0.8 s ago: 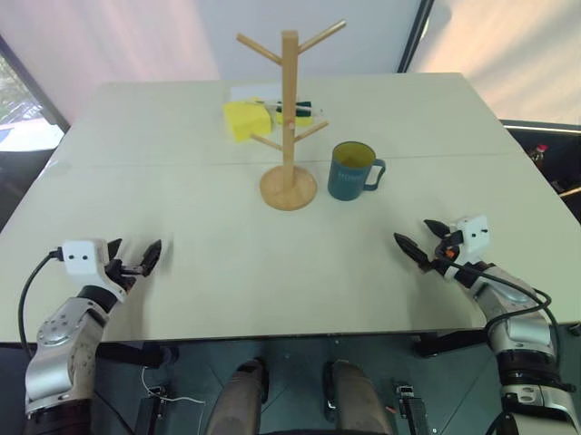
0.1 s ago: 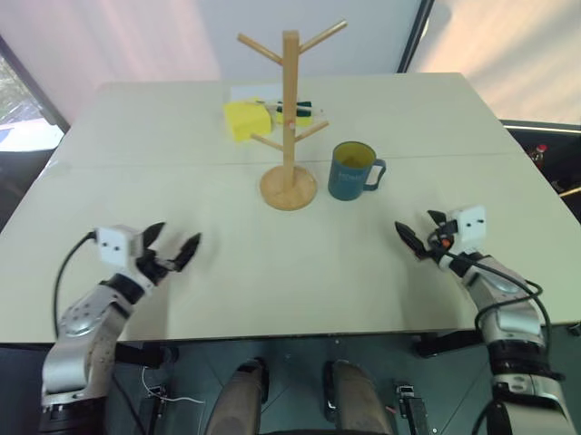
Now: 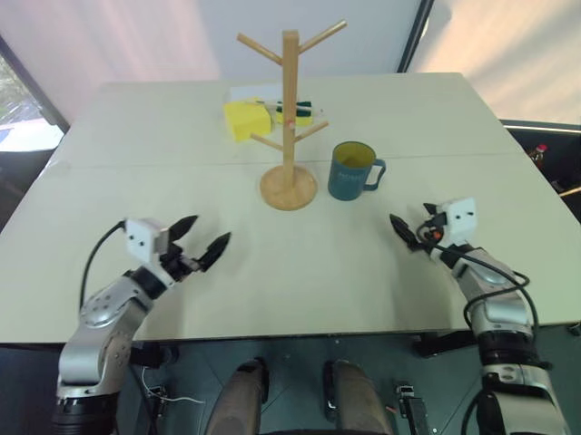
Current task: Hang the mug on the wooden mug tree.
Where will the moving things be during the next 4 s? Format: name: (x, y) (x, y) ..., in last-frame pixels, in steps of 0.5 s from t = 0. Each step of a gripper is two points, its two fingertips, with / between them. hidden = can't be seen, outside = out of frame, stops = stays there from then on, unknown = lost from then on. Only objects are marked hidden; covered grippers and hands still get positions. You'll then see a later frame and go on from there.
blue mug with yellow interior: (353, 170) (353, 170) (353, 172) (352, 175) (330, 172) (297, 165) (276, 156) stops
left gripper: (199, 216)/(231, 232) (271, 215)/(298, 249) (271, 216)/(297, 250) (271, 216)/(297, 252) (239, 199)/(269, 232) (199, 177)/(232, 206) (199, 175)/(233, 205) (201, 167)/(236, 198) (202, 162)/(237, 194)
right gripper: (389, 214)/(423, 203) (376, 191)/(410, 184) (373, 184)/(395, 179) (370, 177)/(381, 174) (348, 161)/(352, 157) (314, 136)/(316, 129) (292, 125)/(294, 117) (285, 124)/(288, 117) (285, 128)/(288, 121)

